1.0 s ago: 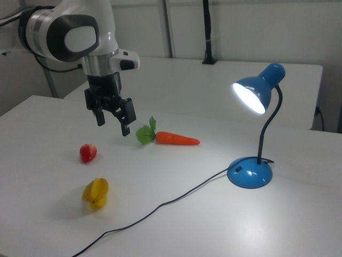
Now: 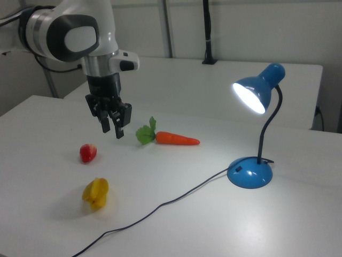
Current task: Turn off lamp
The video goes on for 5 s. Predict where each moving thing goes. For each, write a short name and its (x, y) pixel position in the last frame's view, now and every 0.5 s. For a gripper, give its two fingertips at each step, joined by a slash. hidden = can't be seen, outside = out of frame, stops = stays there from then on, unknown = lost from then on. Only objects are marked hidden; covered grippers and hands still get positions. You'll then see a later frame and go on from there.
gripper: (125, 137)/(111, 132) (137, 137)/(137, 137) (184, 142)/(184, 142) (214, 150)/(213, 150) (223, 156)/(223, 156) (229, 158)/(229, 158) (233, 163)/(233, 162) (240, 168)/(240, 167) (243, 168)/(243, 168) stops

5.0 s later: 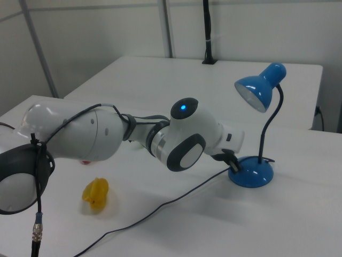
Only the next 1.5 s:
gripper: (243, 168)/(243, 168) (229, 159)/(228, 158) (190, 149)/(190, 149) (150, 139)/(150, 139)

